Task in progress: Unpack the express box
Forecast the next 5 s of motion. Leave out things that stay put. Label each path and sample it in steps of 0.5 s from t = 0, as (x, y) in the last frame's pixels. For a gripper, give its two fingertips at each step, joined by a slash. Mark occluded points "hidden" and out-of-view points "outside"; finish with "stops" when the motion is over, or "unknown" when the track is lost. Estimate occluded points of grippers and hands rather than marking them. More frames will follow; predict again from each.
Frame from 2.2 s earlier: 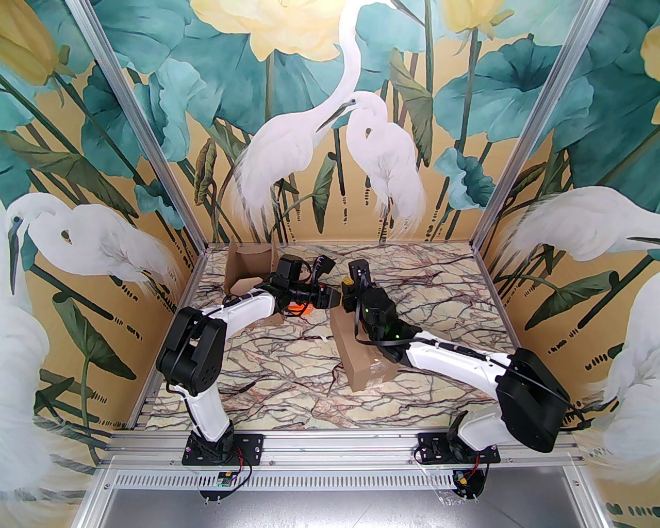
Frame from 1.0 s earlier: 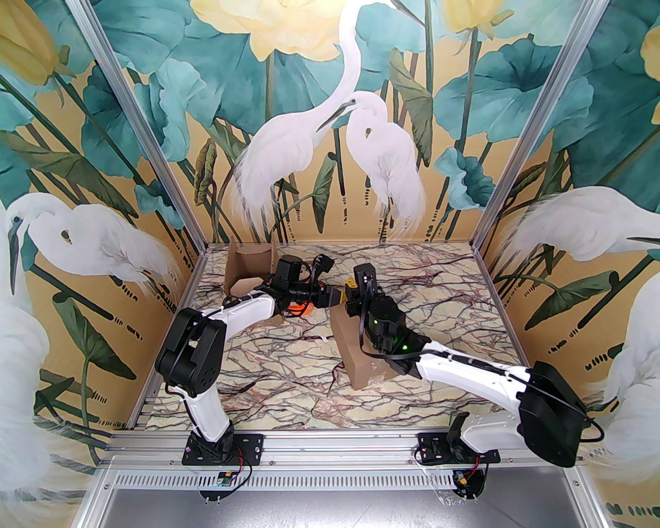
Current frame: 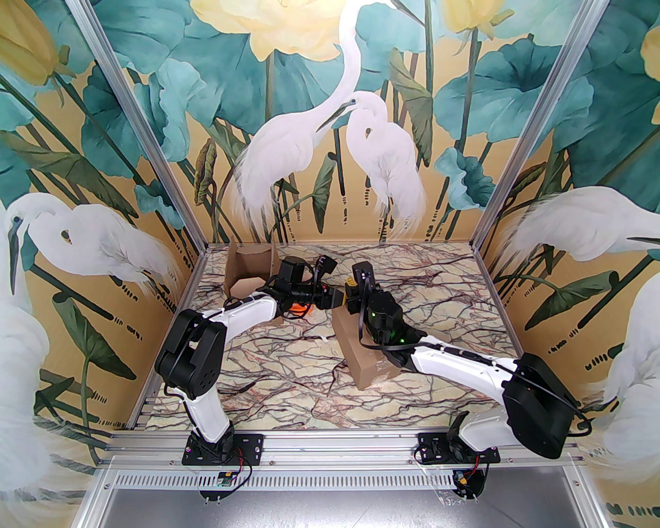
pink utility knife: hidden hidden hidden (375, 302) hidden hidden hidden (381, 307) (394, 316) (403, 323) (408, 326)
right gripper: (348, 282)/(353, 279) (353, 287)/(358, 285) (359, 293)/(364, 291) (365, 300)/(370, 297) (356, 301)/(361, 297) (357, 296)/(362, 292) (360, 299)/(365, 295) (369, 305)/(374, 301) (381, 313)/(386, 310) (389, 320)/(394, 317) (394, 325)/(399, 322)

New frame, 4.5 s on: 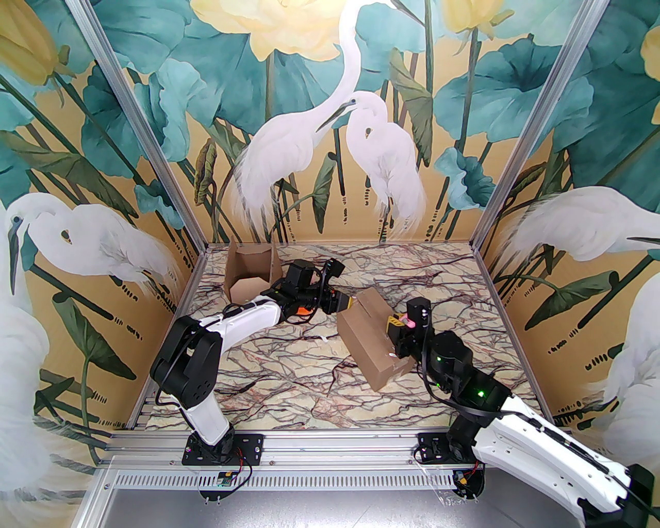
taped cardboard box: (375, 337) (375, 338) (370, 336) (357, 320) (352, 312) (354, 312) (358, 317) (360, 318) (356, 313) (351, 307) (346, 304)
pink utility knife: (403, 323) (408, 326) (399, 323) (377, 302) (370, 294) (372, 294) (379, 300) (384, 304) (392, 313) (401, 324) (409, 331)
left gripper: (353, 300)/(353, 304) (351, 299)/(351, 303) (335, 298)/(335, 302) (333, 275)/(333, 279) (353, 278)/(353, 283) (360, 280)/(360, 285) (363, 281)/(363, 285) (364, 282)/(364, 286) (358, 278)/(358, 282) (349, 273)/(349, 277) (345, 271)/(345, 275)
right gripper: (389, 320)/(394, 317) (394, 325)/(399, 322) (384, 322)/(389, 319) (365, 303)/(370, 300) (359, 296)/(364, 293) (362, 296)/(367, 293) (369, 301)/(374, 298) (373, 305)/(378, 302) (380, 316)/(385, 312) (388, 327)/(393, 324) (396, 334)/(401, 331)

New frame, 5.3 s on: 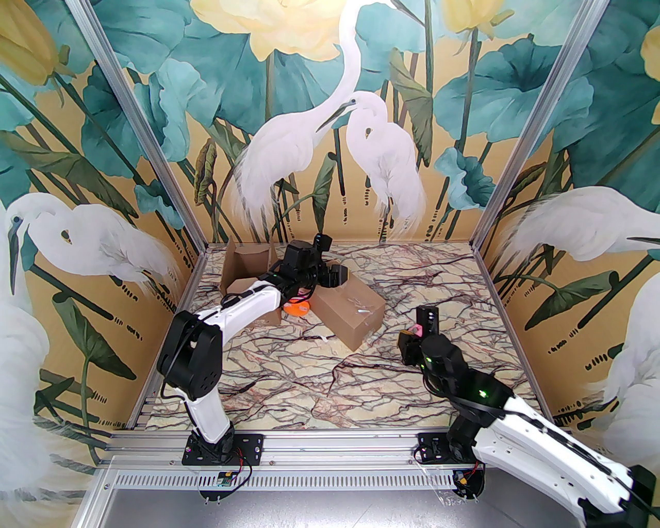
pink utility knife: (414, 330) (406, 312) (412, 309) (418, 305) (424, 301) (423, 298) (421, 298) stops
left gripper: (346, 272)/(346, 276) (327, 270)/(327, 275) (330, 276)/(333, 294) (332, 283)/(339, 313) (335, 289)/(344, 332) (355, 291)/(354, 334) (357, 292)/(356, 334) stops
right gripper: (401, 333)/(406, 330) (395, 321)/(400, 318) (400, 315)/(405, 310) (405, 308)/(410, 303) (410, 302)/(415, 296) (410, 297)/(415, 291) stops

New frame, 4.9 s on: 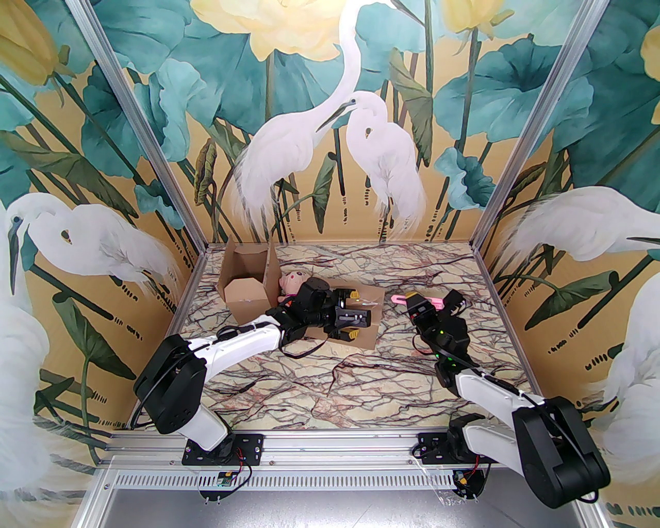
taped cardboard box: (344, 314) (345, 310) (356, 302) (362, 301) (366, 300) (368, 300) (370, 301) (377, 304) (370, 296) (364, 290) (364, 290)
pink utility knife: (418, 302) (416, 301) (416, 308) (421, 310) (425, 311) (428, 313) (430, 316) (436, 323) (433, 330) (429, 332) (414, 325)
left gripper: (359, 295)/(358, 333) (360, 292)/(360, 331) (354, 287)/(359, 324) (360, 284)/(368, 322) (366, 285)/(375, 321) (370, 286)/(379, 321) (371, 286)/(381, 321) (374, 288)/(384, 323) (370, 280)/(380, 313) (366, 272)/(376, 303) (355, 270)/(361, 290)
right gripper: (406, 298)/(410, 293) (404, 298)/(408, 293) (404, 305)/(408, 300) (411, 306)/(415, 301) (416, 307)/(420, 302) (418, 308)/(422, 303) (420, 310)/(424, 305) (424, 318)/(428, 313) (422, 326)/(426, 321) (417, 330)/(422, 325) (403, 325)/(407, 320)

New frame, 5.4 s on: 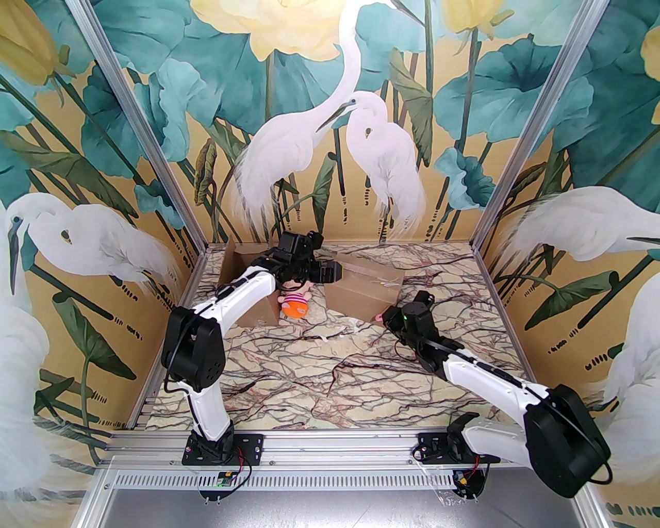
taped cardboard box: (364, 290) (377, 293) (386, 297) (381, 300) (376, 309) (370, 319) (372, 322) (375, 326) (372, 326) (365, 326) (358, 328)
left gripper: (341, 269)/(341, 274) (355, 275)/(355, 280) (366, 280)/(365, 285) (366, 284)/(364, 289) (365, 301)/(363, 305) (366, 332)/(364, 338) (365, 335)/(369, 351) (356, 304)/(365, 326) (357, 288)/(357, 294) (352, 296)/(351, 301) (341, 302)/(345, 321)
right gripper: (385, 317)/(389, 311) (401, 321)/(405, 315) (414, 322)/(418, 317) (409, 313)/(413, 308) (403, 304)/(407, 300) (391, 291)/(395, 288) (387, 276)/(391, 273) (404, 275)/(409, 271) (419, 305)/(423, 301) (409, 330)/(413, 326) (410, 324)/(414, 320)

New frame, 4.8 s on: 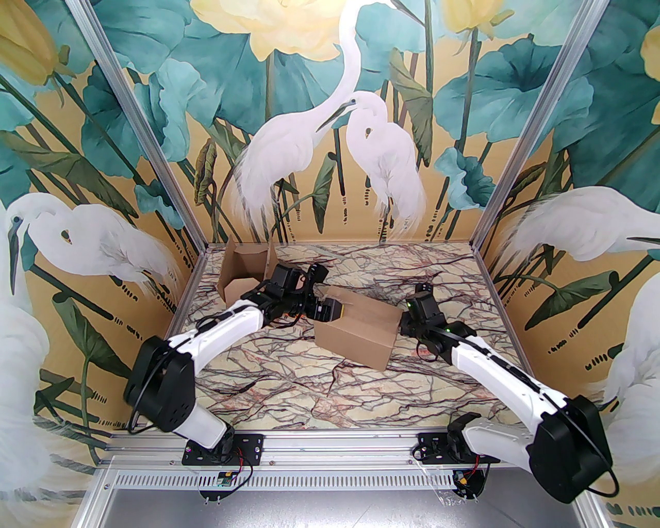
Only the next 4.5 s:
left gripper: (342, 307)/(341, 312) (338, 293)/(350, 334) (357, 303)/(358, 346) (369, 308)/(364, 352) (370, 306)/(366, 351) (371, 308)/(368, 351) (371, 308)/(368, 351) (371, 308)/(368, 351) (375, 308)/(372, 352) (381, 311)/(377, 355)
right gripper: (401, 323)/(405, 319) (423, 327)/(427, 322) (422, 321)/(426, 316) (420, 317)/(424, 312) (419, 316)/(423, 311) (420, 317)/(424, 312) (421, 316)/(426, 311) (421, 314)/(425, 309) (418, 317)/(422, 312) (414, 318)/(418, 313)

